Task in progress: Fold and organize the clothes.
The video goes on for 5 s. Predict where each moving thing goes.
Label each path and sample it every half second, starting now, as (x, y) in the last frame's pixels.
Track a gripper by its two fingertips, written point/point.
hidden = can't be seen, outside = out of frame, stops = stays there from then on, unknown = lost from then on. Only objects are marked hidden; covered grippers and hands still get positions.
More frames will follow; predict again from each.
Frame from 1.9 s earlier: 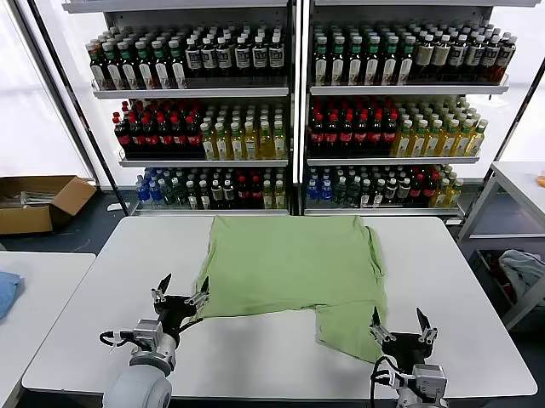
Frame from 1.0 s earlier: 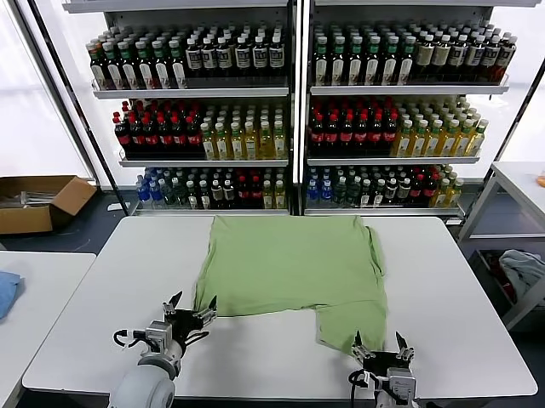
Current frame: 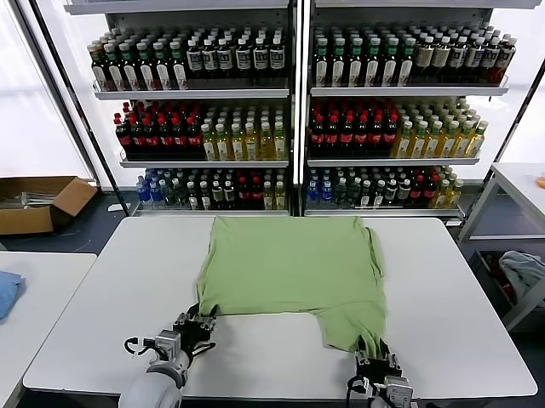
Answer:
green polo shirt: (296, 272) (297, 273) (298, 262) (297, 249) (295, 247) (294, 246) (294, 246) (294, 246) (294, 246) (294, 246) (296, 252)
robot's left gripper: (201, 309)/(215, 311) (211, 307)/(213, 308) (207, 274)/(209, 274) (212, 256)/(213, 256) (218, 245)/(220, 245) (221, 240)/(223, 241) (205, 239)/(223, 240) (196, 244)/(226, 246) (194, 251)/(223, 254) (194, 253)/(222, 257) (204, 262)/(218, 264)
robot's right gripper: (378, 349)/(367, 347) (377, 338)/(374, 338) (388, 290)/(385, 290) (384, 256)/(381, 256) (374, 239)/(371, 239) (366, 237)/(360, 237) (377, 232)/(354, 227) (397, 244)/(365, 237) (400, 266)/(368, 261) (395, 275)/(366, 271) (382, 282)/(371, 281)

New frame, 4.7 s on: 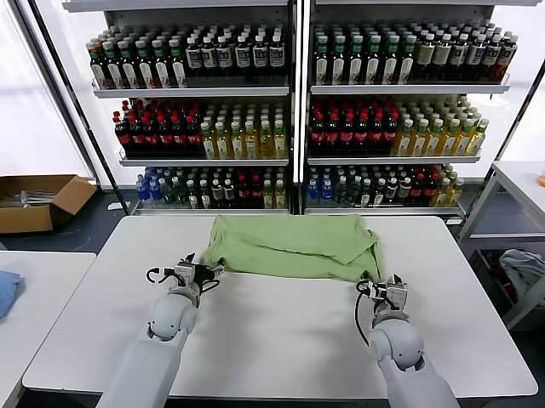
green polo shirt: (294, 246) (297, 256) (301, 267) (304, 277) (304, 298) (304, 307) stops
robot's left gripper: (196, 256)/(221, 260) (208, 267)/(215, 268) (211, 275)/(213, 275) (203, 304)/(205, 304) (201, 336)/(204, 337) (197, 313)/(221, 317) (203, 266)/(237, 275) (208, 247)/(237, 254) (203, 251)/(230, 256) (202, 252)/(229, 257) (204, 261)/(226, 265)
robot's right gripper: (389, 278)/(367, 274) (378, 285)/(374, 285) (381, 289)/(379, 289) (397, 322)/(394, 322) (409, 351)/(398, 350) (437, 316)/(400, 311) (418, 258)/(383, 260) (390, 233)/(360, 236) (374, 229)/(346, 232) (368, 234)/(341, 236) (363, 242)/(342, 244)

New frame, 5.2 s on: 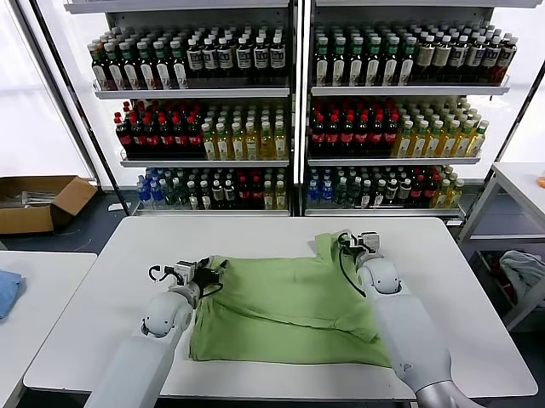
green polo shirt: (303, 308) (301, 307) (300, 305) (298, 304) (297, 313) (297, 321) (297, 324) stops
robot's left gripper: (210, 264)/(225, 267) (220, 264)/(221, 265) (216, 254)/(218, 254) (214, 253)/(215, 253) (213, 269)/(214, 269) (211, 290)/(213, 290) (210, 305)/(212, 305) (200, 297)/(218, 302) (182, 303)/(216, 307) (186, 311)/(219, 312) (196, 317)/(211, 317)
robot's right gripper: (360, 245)/(345, 246) (355, 249)/(353, 250) (356, 234)/(354, 234) (368, 237)/(366, 237) (385, 266)/(382, 266) (390, 300)/(387, 300) (394, 315)/(391, 315) (411, 312)/(391, 311) (423, 290)/(383, 289) (419, 287)/(378, 286) (420, 285)/(378, 284)

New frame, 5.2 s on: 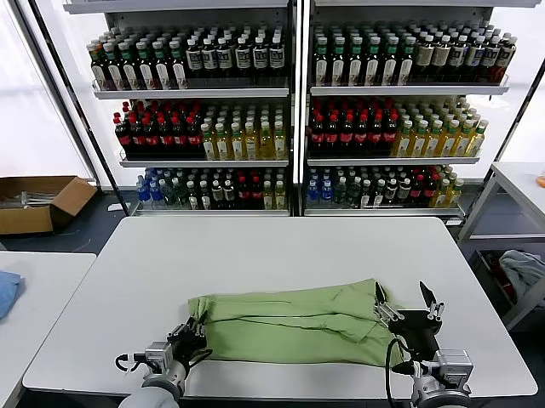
green polo shirt: (300, 325) (236, 315) (173, 305) (160, 302) (182, 305) (193, 306) (196, 306) stops
robot's left gripper: (198, 316)/(205, 316) (164, 295)/(166, 295) (62, 259)/(65, 259) (134, 272)/(136, 272) (202, 281)/(204, 282) (227, 288)/(230, 288) (246, 303)/(265, 308) (217, 266)/(247, 267) (161, 268)/(193, 269) (149, 279)/(180, 280) (144, 289)/(174, 289)
robot's right gripper: (420, 283)/(378, 283) (420, 280)/(378, 280) (413, 278)/(371, 278) (414, 283)/(373, 283) (419, 293)/(377, 291) (421, 299)/(379, 298) (421, 298)/(379, 297) (414, 297)/(373, 296) (411, 293)/(369, 293) (406, 292)/(365, 293) (402, 296)/(361, 297)

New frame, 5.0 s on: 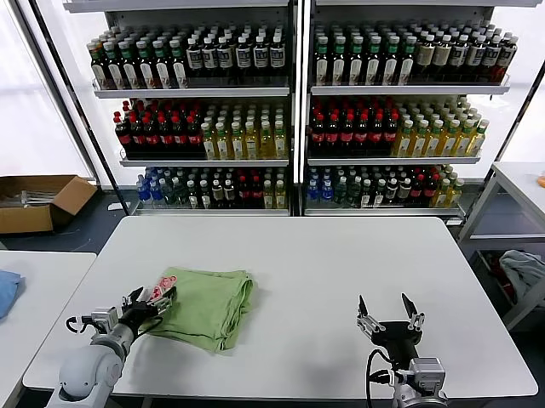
green polo shirt: (199, 308) (200, 308) (197, 307) (150, 295) (102, 282) (133, 283) (194, 294) (212, 297) stops
robot's left gripper: (144, 289)/(174, 289) (158, 293)/(174, 293) (168, 293)/(171, 293) (113, 272)/(115, 272) (54, 252)/(57, 251) (159, 258)/(162, 259) (233, 275)/(239, 276) (249, 265)/(272, 269) (186, 250)/(220, 253) (147, 259)/(183, 259) (140, 264)/(177, 263)
robot's right gripper: (402, 296)/(361, 297) (402, 294)/(362, 295) (404, 293)/(364, 293) (405, 286)/(365, 286) (403, 286)/(363, 285) (410, 294)/(370, 293) (412, 302)/(371, 300) (395, 304)/(357, 302) (330, 291)/(298, 289) (287, 279)/(257, 280) (269, 285)/(247, 285)

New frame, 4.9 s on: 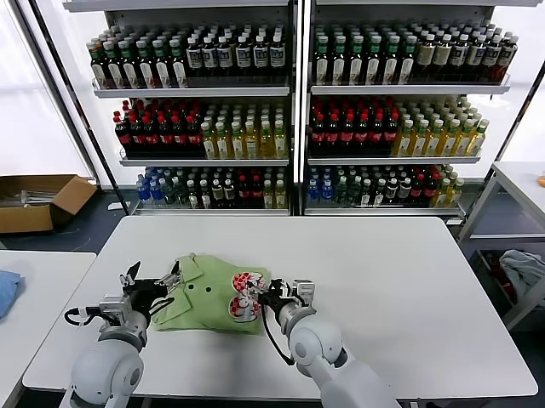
green polo shirt: (212, 297) (212, 297) (212, 297) (216, 295) (250, 291) (287, 283) stops
robot's left gripper: (141, 263)/(177, 263) (142, 265)/(178, 265) (143, 265)/(179, 264) (145, 266)/(181, 265) (151, 264)/(187, 262) (162, 266)/(197, 265) (165, 268)/(201, 267) (168, 273)/(204, 272) (170, 275)/(206, 274) (173, 264)/(209, 264) (173, 264)/(209, 264)
robot's right gripper: (271, 283)/(246, 283) (270, 293)/(245, 294) (264, 300)/(244, 301) (261, 302)/(258, 302) (294, 295)/(292, 295) (346, 275)/(333, 277) (345, 274)/(314, 278) (336, 289)/(306, 289) (338, 294)/(307, 292) (388, 279)/(352, 281) (426, 274)/(387, 276)

